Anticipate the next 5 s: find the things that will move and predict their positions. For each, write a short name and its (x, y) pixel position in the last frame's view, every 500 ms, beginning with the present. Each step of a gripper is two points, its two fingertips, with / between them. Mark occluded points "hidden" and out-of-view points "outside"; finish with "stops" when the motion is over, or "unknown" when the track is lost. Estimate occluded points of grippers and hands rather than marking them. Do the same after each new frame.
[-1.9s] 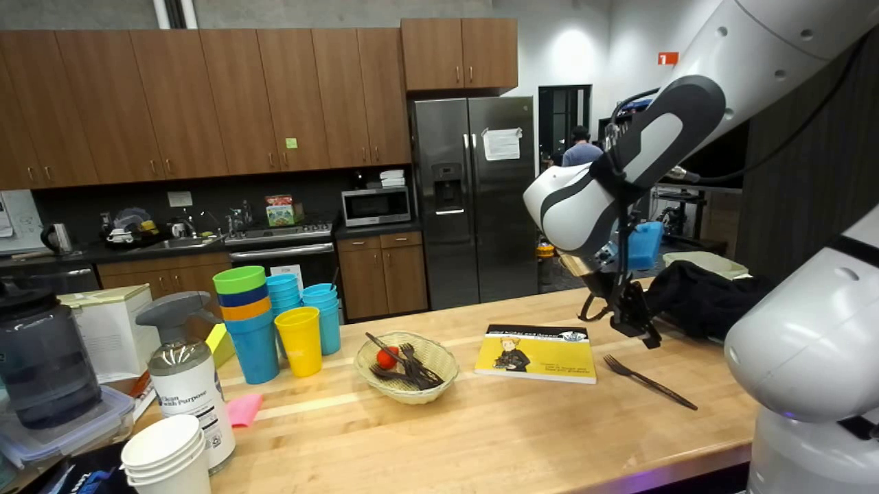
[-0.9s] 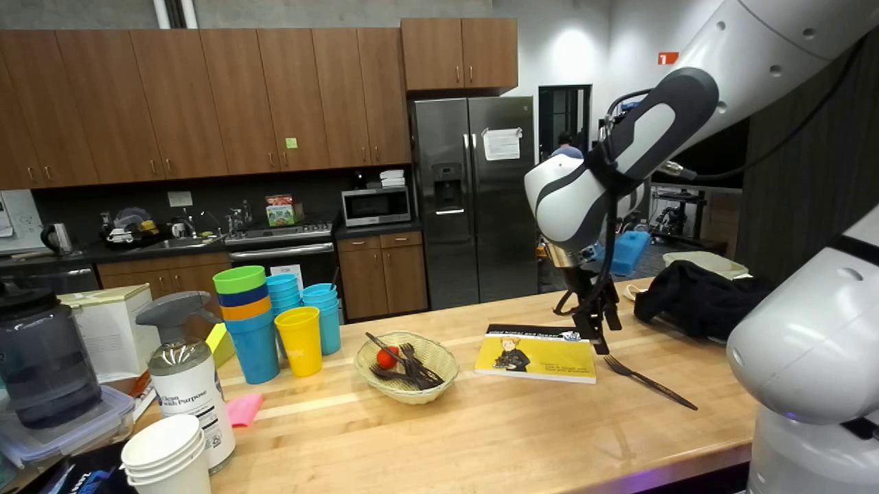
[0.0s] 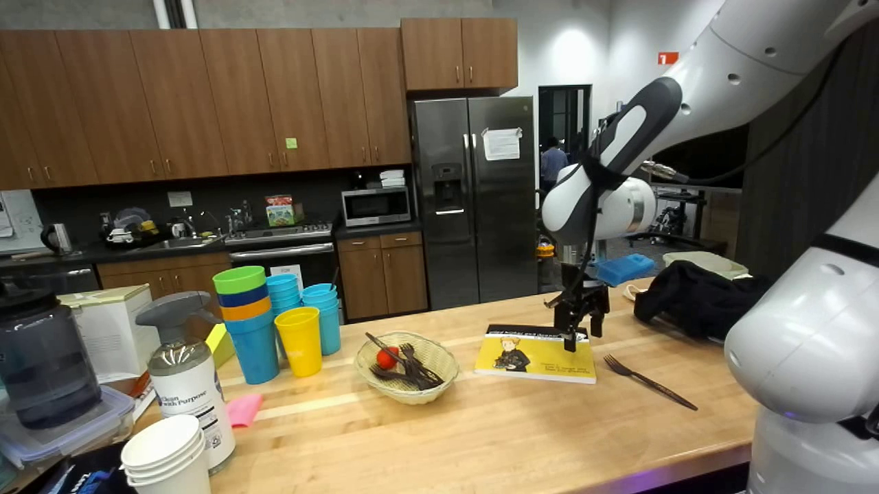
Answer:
gripper: (596, 338)/(572, 351) (603, 339)/(578, 351) (615, 342)/(589, 353) (628, 353)/(601, 363) (629, 353)/(611, 361) (631, 355)/(626, 357) (630, 354)/(629, 354) (604, 332)/(603, 333) (566, 317)/(563, 322) (528, 287)/(528, 311) (486, 264)/(495, 298)

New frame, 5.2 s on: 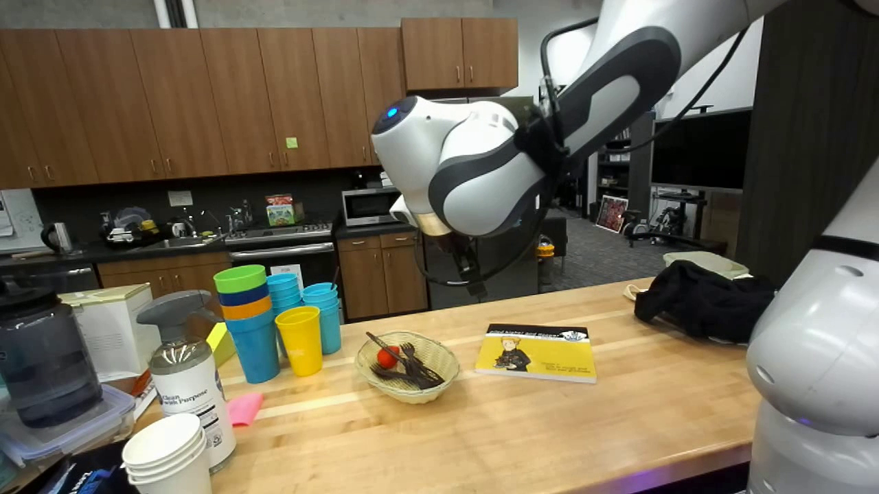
gripper: (471, 262)/(482, 295) (433, 273)/(445, 303) (428, 273)/(439, 303) (428, 274)/(439, 303) (397, 291)/(410, 322) (338, 324)/(352, 360) (343, 301)/(343, 338) (371, 288)/(361, 325) (373, 297)/(361, 335) (376, 314)/(358, 348) (372, 315)/(353, 343)

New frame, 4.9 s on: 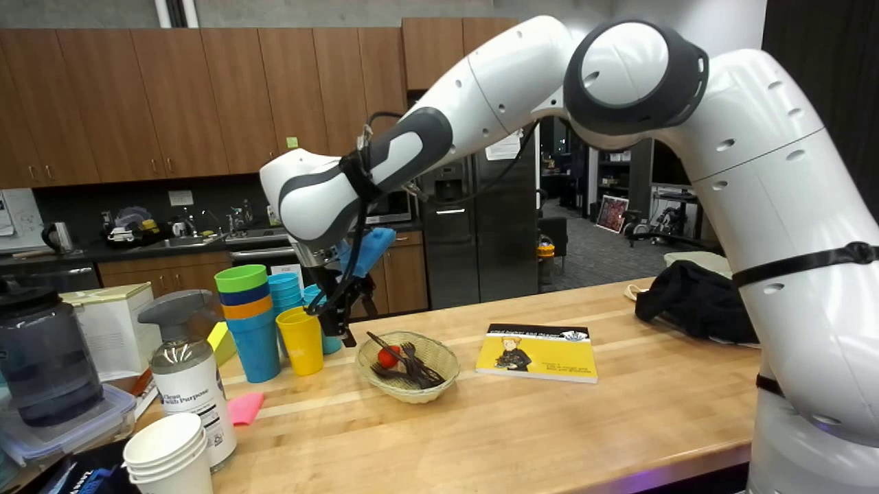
gripper: (374, 317)/(354, 345) (369, 313)/(354, 340) (369, 313)/(354, 340) (369, 313)/(352, 341) (368, 312)/(342, 332) (386, 317)/(356, 332) (390, 328)/(358, 344) (399, 331)/(366, 348) (412, 344)/(380, 362) (405, 355)/(388, 366) (397, 360)/(393, 363)

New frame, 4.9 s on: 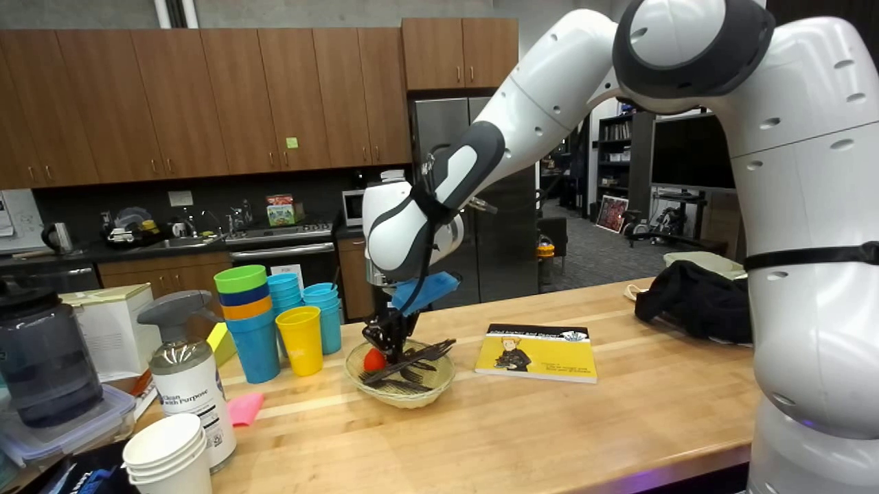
dark fork: (396, 364) (393, 364) (391, 364) (390, 364) (390, 364) (390, 364) (390, 364) (391, 365) (393, 365) (392, 363) (378, 353)
gripper: (398, 359)/(392, 363) (395, 360)/(391, 363) (399, 357)/(383, 368) (404, 347)/(374, 369) (386, 343)/(359, 366) (373, 352)/(363, 361) (382, 349)/(370, 359) (394, 348)/(376, 362) (387, 358)/(385, 359) (387, 358)/(385, 359) (367, 349)/(365, 350)

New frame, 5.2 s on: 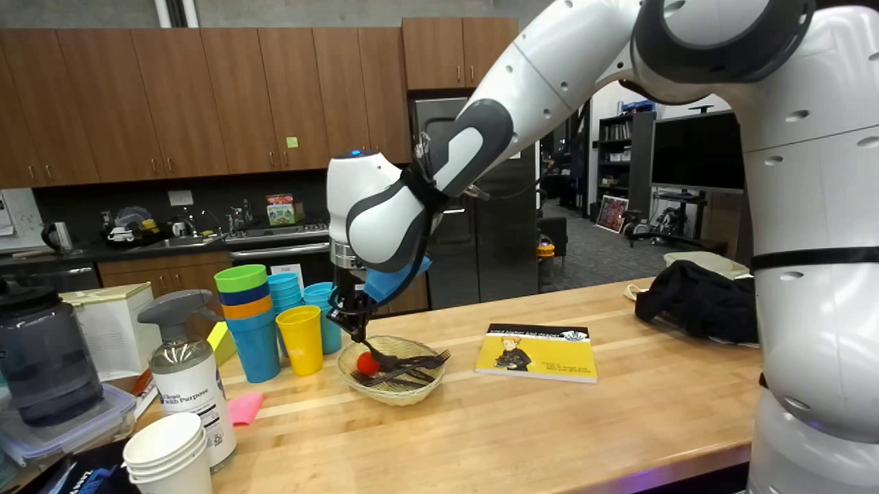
dark fork: (372, 349) (392, 323) (442, 311) (485, 313) (512, 329) (528, 354) (539, 382) (535, 408) (533, 417) (542, 411) (551, 406)
gripper: (360, 339)/(358, 341) (383, 315)/(381, 316) (438, 303)/(436, 304) (487, 301)/(485, 302) (506, 316)/(504, 318) (527, 343)/(525, 345) (539, 372)/(537, 374) (533, 400)/(531, 402) (530, 410)/(528, 412) (538, 412)/(536, 414) (556, 404)/(554, 406)

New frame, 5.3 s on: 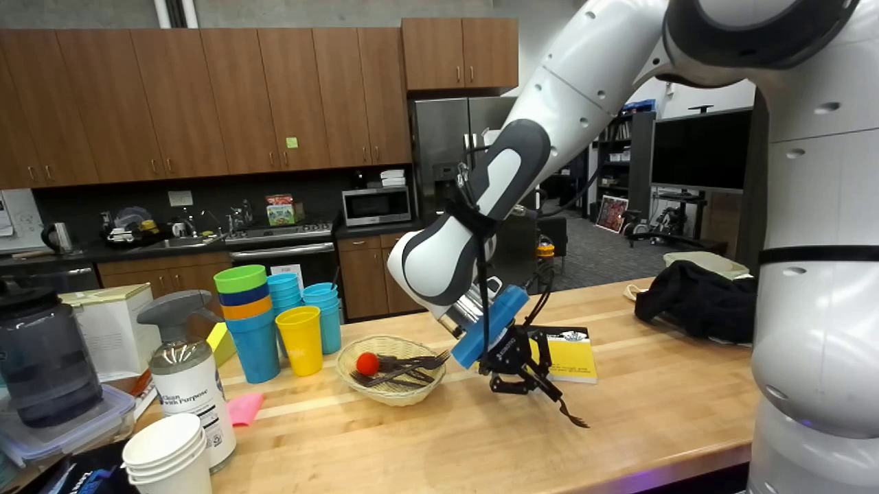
dark fork: (558, 402) (558, 392) (546, 363) (531, 334) (517, 312) (524, 324) (552, 323) (566, 321) (566, 321) (567, 319) (574, 310)
gripper: (559, 396)/(557, 398) (560, 391)/(558, 393) (548, 358)/(546, 360) (525, 329)/(524, 331) (508, 306)/(507, 308) (509, 316)/(508, 318) (543, 317)/(542, 318) (557, 313)/(556, 314) stops

